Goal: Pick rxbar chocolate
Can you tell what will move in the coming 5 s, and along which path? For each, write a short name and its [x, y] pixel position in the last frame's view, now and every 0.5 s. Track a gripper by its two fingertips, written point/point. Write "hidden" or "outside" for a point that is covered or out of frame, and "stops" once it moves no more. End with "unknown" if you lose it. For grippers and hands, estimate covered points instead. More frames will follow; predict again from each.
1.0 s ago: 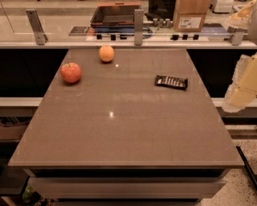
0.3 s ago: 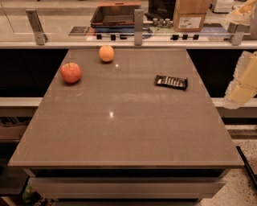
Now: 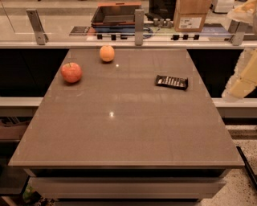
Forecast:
gripper: [226, 97]/[228, 15] [222, 86]/[228, 15] [217, 82]/[225, 25] [213, 83]/[222, 36] [209, 85]/[219, 45] [208, 87]/[217, 50] [201, 89]/[208, 54] [193, 91]/[200, 59] [188, 93]/[195, 61] [184, 89]/[192, 58] [182, 89]/[190, 58]

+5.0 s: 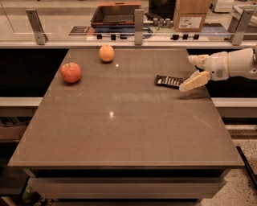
black RXBAR chocolate bar: [171, 82] [171, 82] [171, 82] [171, 82] [171, 82] [172, 82] [172, 81] [172, 81] [171, 81] [174, 73] [178, 64]
gripper: [182, 89]/[190, 58] [182, 91]/[191, 62] [180, 95]/[188, 66] [176, 97]/[184, 69] [175, 97]/[181, 70] [174, 92]/[178, 72] [172, 87]/[176, 73] [171, 84]/[174, 74] [170, 84]/[173, 74] [173, 76]/[175, 66] [177, 68]/[179, 57]

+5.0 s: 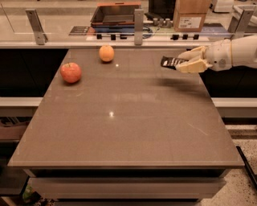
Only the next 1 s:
black RXBAR chocolate bar: [178, 64] [181, 55] [184, 45]
gripper: [177, 68]/[179, 57] [180, 59]/[183, 47] [183, 49]/[186, 35]

